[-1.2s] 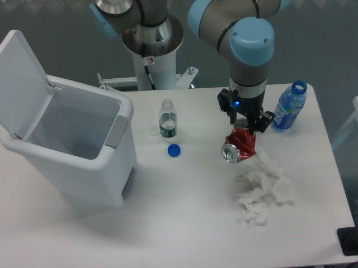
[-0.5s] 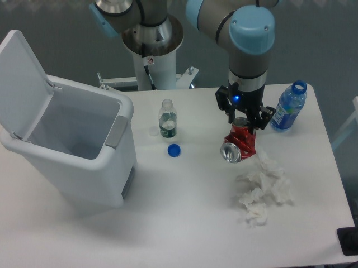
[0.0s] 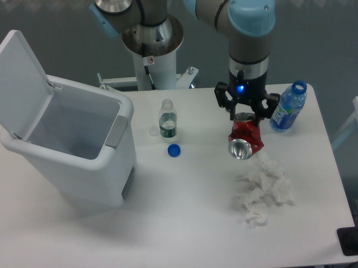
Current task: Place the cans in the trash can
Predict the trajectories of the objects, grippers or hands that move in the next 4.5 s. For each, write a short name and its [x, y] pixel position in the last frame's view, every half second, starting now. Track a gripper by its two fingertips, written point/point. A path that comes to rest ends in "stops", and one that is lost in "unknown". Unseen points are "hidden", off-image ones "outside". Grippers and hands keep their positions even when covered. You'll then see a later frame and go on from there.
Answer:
crushed red can: [245, 137] [218, 124] [180, 112] [133, 111] [100, 111] [81, 114] [78, 119] [82, 135] hidden hidden
gripper: [255, 123]/[235, 118] [237, 108]/[214, 107] [186, 93]/[161, 91] [143, 95]/[117, 91] [112, 96]/[86, 89] [93, 99]/[68, 91] [88, 100]/[64, 92] [91, 101]/[62, 91] [93, 99]/[60, 88] [147, 92]/[105, 85]

